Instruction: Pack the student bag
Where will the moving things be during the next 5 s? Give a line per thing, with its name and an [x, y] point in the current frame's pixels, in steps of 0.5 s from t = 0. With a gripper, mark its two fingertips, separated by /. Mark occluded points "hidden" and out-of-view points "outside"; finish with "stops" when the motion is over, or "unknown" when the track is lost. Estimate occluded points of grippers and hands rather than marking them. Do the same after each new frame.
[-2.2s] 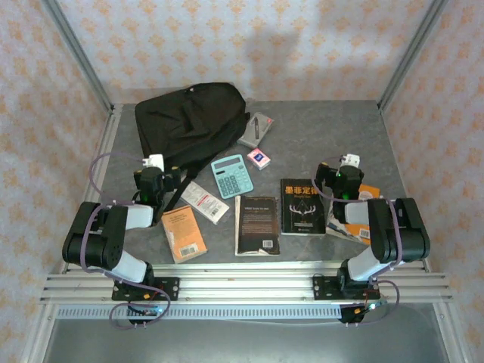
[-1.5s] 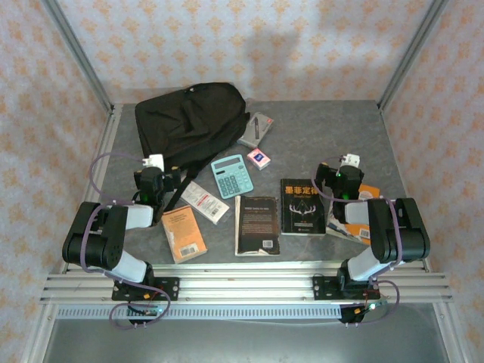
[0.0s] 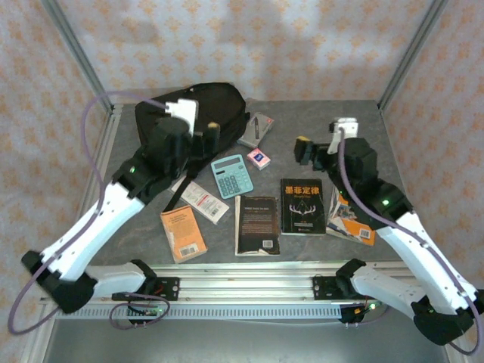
black backpack: [191, 126] [191, 126] [190, 127] [185, 127] [190, 137] [202, 154] [213, 171] [215, 178] [216, 152] [274, 133] [305, 143]
light blue calculator: [231, 176] [231, 176] [231, 176] [231, 176] hidden hidden hidden hidden [234, 175] [250, 176] [260, 177]
small pink pack: [259, 159] [259, 159] [259, 159] [259, 159] hidden hidden hidden hidden hidden [273, 157] hidden
robot's left gripper: [176, 121]/[211, 126] [204, 104]/[234, 104] [212, 123]/[236, 126] [214, 121]/[214, 121] [196, 103]/[196, 103] [221, 167]/[221, 167] [214, 183]/[227, 195] [157, 210]/[175, 204] [153, 215]/[164, 207] [149, 207]/[161, 199] [162, 203]/[177, 195]
robot's right gripper: [303, 139]/[336, 138] [315, 162]/[346, 168] [309, 188]/[338, 194] [309, 195]/[325, 199] [305, 176]/[324, 181] [310, 163]/[330, 171] [277, 151]/[300, 160] [272, 164]/[276, 165] [260, 134]/[260, 134] [319, 89]/[319, 89] [333, 158]/[335, 162]

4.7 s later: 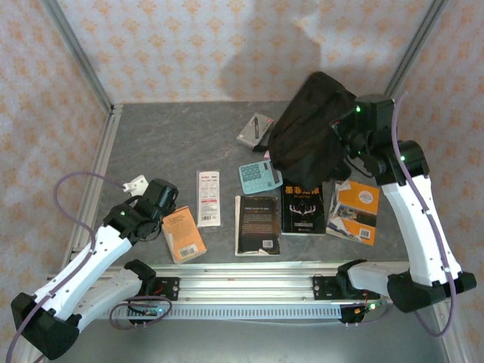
black backpack: [312, 132] [301, 150] [296, 153] [301, 153] [304, 155] [287, 164] [259, 169] [258, 171] stops
robot's left gripper: [151, 206]/[164, 198] [171, 197]/[186, 189] [215, 177]/[234, 170] [261, 187]/[276, 180] [273, 185]/[273, 185] [259, 179]/[259, 178] [214, 192]/[215, 192] [208, 192]/[209, 192] [203, 182]/[213, 181] [233, 190]/[243, 187] [239, 191]/[249, 185]
robot's right gripper: [340, 123]/[340, 123] [304, 171]/[311, 178] [310, 158]/[330, 173] [346, 160]/[364, 177] [351, 166]/[368, 182] [342, 166]/[358, 180] [289, 185]/[305, 197] [293, 194]/[302, 206] [283, 193]/[289, 203] [284, 196]/[293, 210] [279, 198]/[288, 212]

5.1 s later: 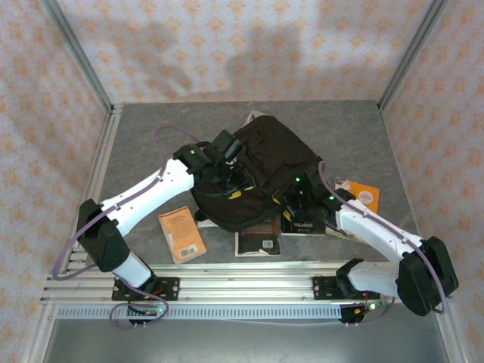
black backpack: [256, 173] [256, 173] [259, 173] [260, 173] [261, 173] [265, 173] [270, 170] [275, 167] [279, 164] [278, 162] [283, 162]
robot's left gripper: [240, 192]/[250, 187] [249, 206]/[259, 201] [256, 201]/[265, 197] [259, 200]/[269, 196] [265, 203]/[270, 201] [265, 200]/[265, 200] [254, 205]/[254, 205] [238, 205]/[238, 205] [221, 199]/[221, 199] [252, 192]/[252, 192] [271, 193]/[271, 193]
robot's right gripper: [276, 200]/[284, 211] [277, 202]/[277, 202] [279, 201]/[279, 201] [279, 200]/[279, 201] [279, 200]/[279, 200] [283, 201]/[283, 201] [287, 199]/[287, 199] [290, 198]/[290, 198] [296, 190]/[296, 191] [302, 172]/[316, 184] [298, 193]/[311, 209]

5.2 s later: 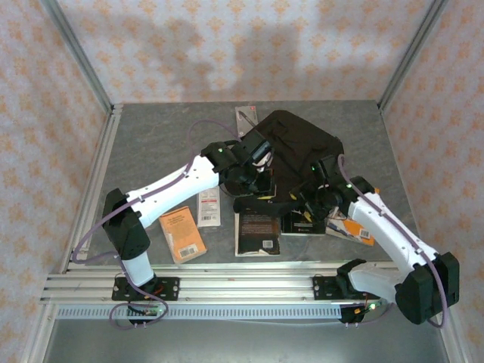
black backpack: [286, 162] [286, 163] [290, 166] [298, 168] [303, 167] [307, 168] [309, 168] [311, 168] [312, 171] stops
robot's left gripper: [272, 195]/[272, 195] [263, 195]/[263, 195] [248, 189]/[248, 189] [251, 187]/[251, 187] [287, 191]/[287, 191] [299, 192]/[299, 192] [293, 191]/[293, 191] [272, 179]/[272, 179] [262, 160]/[262, 160] [265, 159]/[266, 159] [281, 174]/[299, 181]
robot's right gripper: [295, 197]/[305, 213] [298, 205]/[298, 205] [307, 210]/[307, 210] [323, 203]/[324, 204] [332, 189]/[345, 203] [320, 208]/[327, 228] [322, 212]/[322, 212] [330, 212]/[330, 212] [335, 215]/[335, 215] [337, 215]/[337, 215] [328, 214]/[328, 214]

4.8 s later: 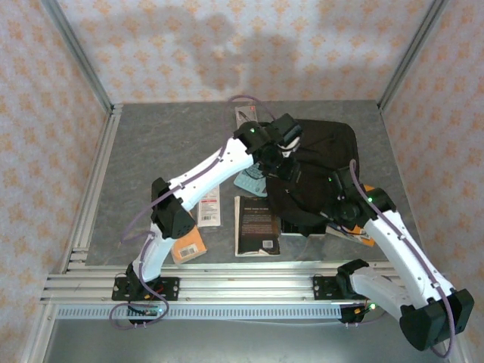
black backpack: [311, 172] [311, 172] [310, 173] [310, 172] [311, 168] [312, 164] [312, 164] [312, 166] [312, 162] [308, 160] [287, 168]
robot's left gripper: [279, 173]/[292, 177] [278, 178]/[296, 189] [279, 185]/[294, 197] [285, 192]/[285, 192] [281, 178]/[281, 178] [263, 156]/[263, 156] [283, 161]/[289, 163] [272, 175]/[287, 179] [280, 177]/[280, 177] [276, 159]/[276, 159] [257, 197]/[257, 197]
robot's right gripper: [331, 213]/[331, 213] [325, 214]/[325, 214] [325, 215]/[325, 215] [325, 215]/[325, 215] [326, 212]/[326, 212] [333, 211]/[333, 211] [329, 206]/[329, 206] [330, 213]/[330, 213] [330, 216]/[330, 216] [329, 212]/[329, 212] [327, 200]/[336, 204]

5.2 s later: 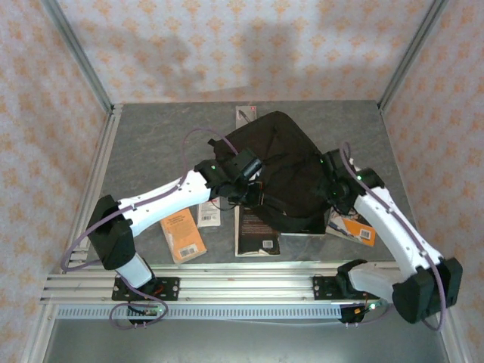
robot's left gripper: [259, 200]/[259, 200] [263, 189]/[263, 189] [270, 190]/[282, 190] [278, 201]/[290, 201] [268, 210]/[281, 212] [266, 217]/[269, 218] [274, 189]/[287, 187] [281, 196]/[295, 202] [274, 211]/[287, 216] [276, 205]/[276, 205] [259, 202]/[259, 202]
robot's right gripper: [321, 190]/[340, 202] [312, 211]/[323, 226] [312, 212]/[312, 212] [316, 206]/[316, 207] [315, 206]/[315, 206] [313, 205]/[313, 205] [308, 206]/[308, 206] stops

